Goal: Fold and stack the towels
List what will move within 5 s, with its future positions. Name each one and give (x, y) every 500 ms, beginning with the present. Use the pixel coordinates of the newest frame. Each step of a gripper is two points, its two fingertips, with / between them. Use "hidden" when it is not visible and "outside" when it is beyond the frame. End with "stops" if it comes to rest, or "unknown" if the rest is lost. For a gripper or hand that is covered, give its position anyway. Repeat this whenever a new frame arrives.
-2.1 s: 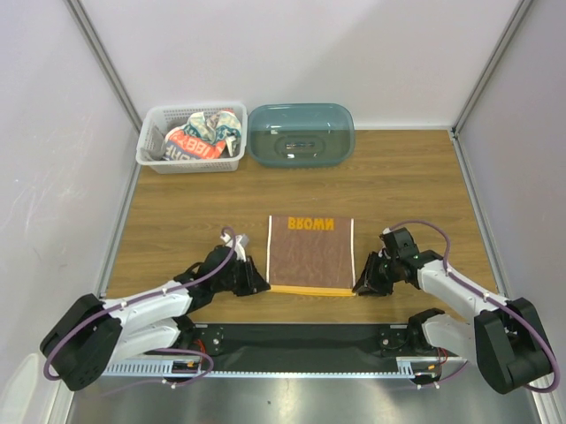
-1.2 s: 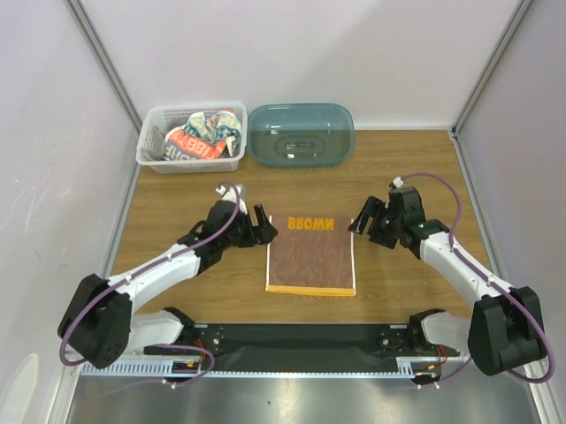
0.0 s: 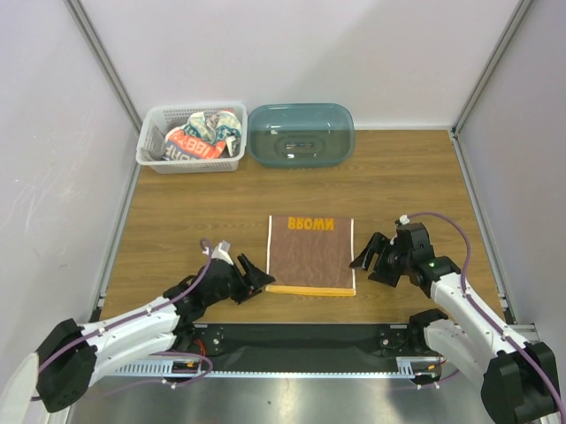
brown and yellow towel: (310, 255) (311, 255) (312, 255) (313, 255) (313, 255) (312, 255) (312, 256) (314, 254) (312, 243) (312, 237) (314, 231)
robot's left gripper: (260, 289)/(273, 279) (265, 288)/(278, 278) (266, 288)/(273, 282) (269, 286)/(271, 284) (271, 284)/(271, 284) (269, 284)/(269, 284) (269, 283)/(269, 283) (269, 276)/(269, 276) (271, 253)/(271, 253) (269, 235)/(269, 235) (273, 224)/(273, 224)
robot's right gripper: (351, 265)/(368, 276) (350, 266)/(367, 276) (350, 270)/(366, 280) (348, 275)/(363, 287) (346, 276)/(359, 287) (345, 280)/(359, 292) (349, 289)/(356, 295) (355, 292)/(355, 292) (354, 257)/(354, 257) (356, 237)/(356, 237) (354, 222)/(354, 222)

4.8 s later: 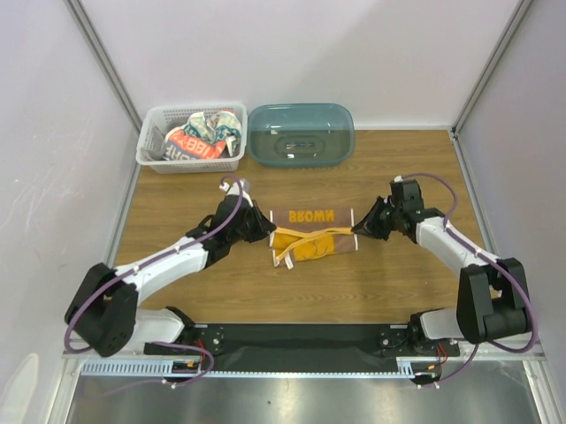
brown and yellow towel: (313, 235) (314, 229) (313, 235) (313, 240) (314, 240) (314, 240) (314, 239) (313, 231) (312, 224) (310, 220) (310, 210)
robot's left gripper: (274, 226)/(274, 226) (273, 222)/(273, 222) (286, 255)/(286, 255) (270, 280)/(284, 276) (275, 282)/(290, 271) (279, 281)/(290, 267) (280, 274)/(280, 274) (280, 249)/(280, 249) (277, 233)/(277, 233) (275, 233)/(275, 233) (274, 211)/(274, 211)
robot's right gripper: (354, 230)/(354, 230) (353, 215)/(353, 215) (358, 229)/(358, 229) (363, 264)/(363, 264) (363, 263)/(363, 263) (364, 262)/(364, 262) (363, 262)/(363, 262) (361, 249)/(361, 249) (351, 212)/(351, 212) (348, 205)/(348, 205) (351, 196)/(351, 196)

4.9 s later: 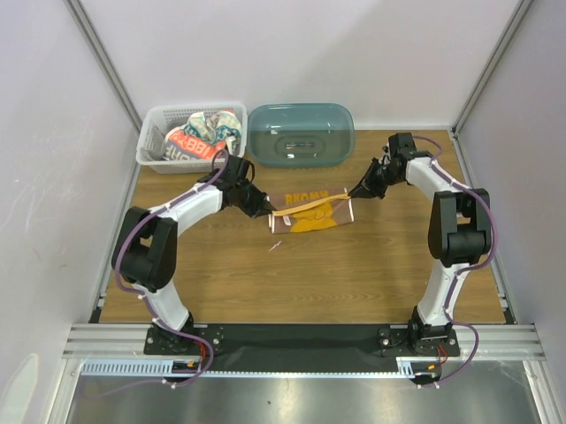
brown and yellow towel: (310, 210) (310, 208) (311, 199) (308, 195) (307, 194) (306, 193) (306, 193) (307, 193) (307, 203) (311, 226) (314, 239)
robot's left gripper: (274, 211)/(274, 211) (274, 207)/(274, 207) (275, 197)/(275, 197) (271, 194)/(271, 194) (265, 199)/(273, 185) (257, 182)/(275, 166) (274, 187)/(295, 179) (269, 197)/(289, 191) (268, 207)/(286, 204) (269, 248)/(288, 251) (273, 218)/(291, 221)
robot's right gripper: (351, 196)/(351, 196) (348, 193)/(348, 193) (351, 180)/(351, 180) (347, 179)/(347, 179) (336, 168)/(343, 176) (331, 152)/(345, 161) (337, 163)/(352, 169) (333, 186)/(346, 190) (338, 206)/(344, 207) (347, 241)/(353, 242) (354, 214)/(362, 215)

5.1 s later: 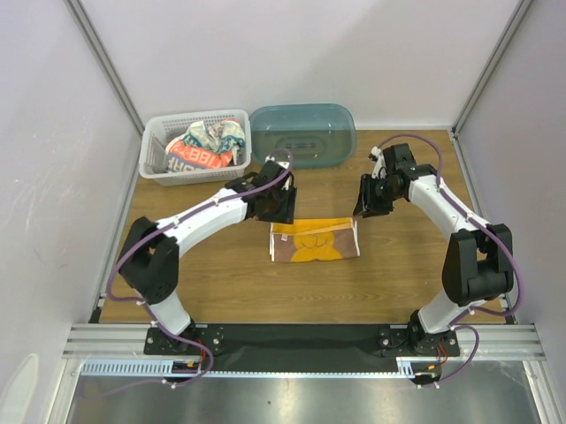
brown and yellow towel: (314, 239) (314, 239) (314, 239) (312, 236) (310, 233) (310, 233) (310, 233) (310, 233) (308, 232) (310, 231) (313, 228)
robot's left gripper: (275, 219)/(292, 221) (276, 237)/(293, 238) (285, 236)/(285, 236) (283, 225)/(283, 225) (282, 215)/(282, 215) (281, 216)/(281, 216) (281, 215)/(281, 215) (280, 215)/(280, 215) (280, 213)/(280, 213) (279, 209)/(279, 209) (284, 201)/(284, 201)
robot's right gripper: (355, 214)/(363, 215) (358, 217)/(366, 218) (359, 219)/(365, 220) (356, 217)/(361, 218) (351, 217)/(355, 218) (337, 223)/(348, 224) (341, 219)/(352, 218) (339, 223)/(348, 223) (345, 225)/(345, 225) (352, 215)/(352, 215) (354, 217)/(354, 217)

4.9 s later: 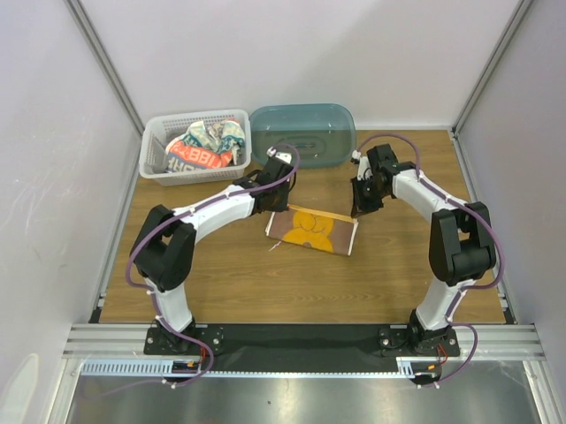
brown and yellow towel: (312, 229) (315, 226) (315, 226) (315, 226) (315, 226) (314, 225) (315, 202) (312, 148) (307, 129) (306, 139) (305, 146)
robot's left gripper: (281, 205)/(281, 205) (283, 211)/(283, 211) (271, 195)/(294, 199) (267, 198)/(290, 200) (265, 216)/(287, 215) (274, 216)/(285, 216) (283, 211)/(283, 211) (280, 154)/(280, 154) (274, 125)/(274, 125) (272, 140)/(272, 140) (272, 145)/(272, 145)
robot's right gripper: (353, 216)/(353, 216) (354, 219)/(354, 219) (345, 204)/(370, 206) (349, 219)/(372, 234) (343, 223)/(362, 236) (345, 231)/(356, 239) (351, 221)/(351, 221) (344, 136)/(344, 136) (336, 122)/(336, 122) (336, 134)/(336, 134) (336, 143)/(337, 143)

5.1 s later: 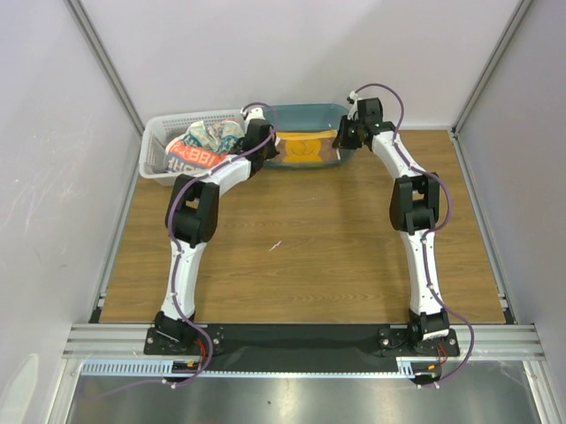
orange, teal and white printed towel: (204, 147) (204, 147) (204, 147) (205, 147) (205, 147) (208, 146) (209, 138) (219, 157) (232, 185) (276, 266) (278, 274)
robot's left gripper: (270, 148)/(272, 147) (265, 141)/(280, 137) (228, 103)/(258, 96) (171, 157)/(199, 146) (197, 157)/(220, 152) (221, 147)/(231, 145) (224, 133)/(224, 133) (193, 69)/(193, 69) (226, 138)/(226, 138) (278, 244)/(278, 244) (255, 244)/(282, 249)
robot's right gripper: (334, 146)/(336, 146) (325, 137)/(341, 139) (351, 90)/(377, 93) (366, 138)/(392, 144) (376, 133)/(403, 142) (384, 131)/(411, 142) (383, 130)/(409, 141) (380, 130)/(407, 140) (375, 155)/(399, 164) (359, 204)/(381, 213) (340, 231)/(363, 238)

